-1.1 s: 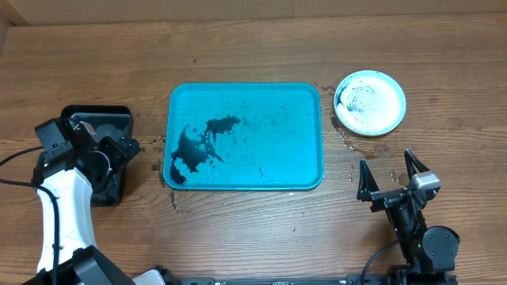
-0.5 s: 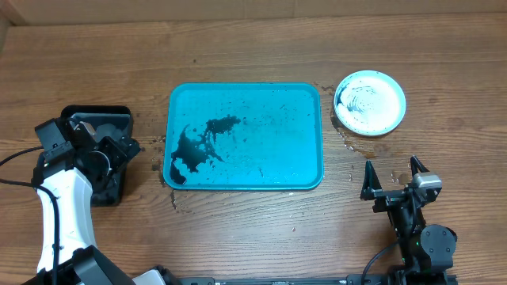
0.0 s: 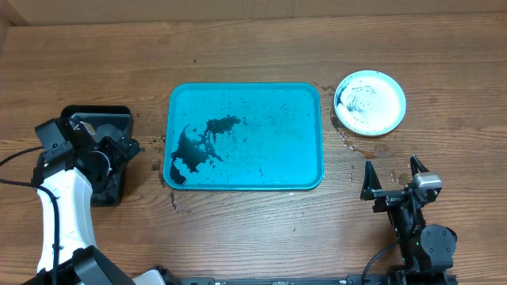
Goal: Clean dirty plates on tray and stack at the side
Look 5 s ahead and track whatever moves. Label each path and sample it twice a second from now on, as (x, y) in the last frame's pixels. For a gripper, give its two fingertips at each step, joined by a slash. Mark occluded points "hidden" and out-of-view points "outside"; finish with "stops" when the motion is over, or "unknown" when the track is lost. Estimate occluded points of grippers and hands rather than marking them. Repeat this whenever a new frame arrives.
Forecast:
robot's left gripper: (108, 171)/(133, 143) (110, 176)/(135, 148) (140, 174)/(175, 164) (141, 178)/(179, 174) (138, 169)/(180, 167) (133, 170)/(175, 164) (139, 163)/(183, 162) (136, 168)/(179, 166) stops

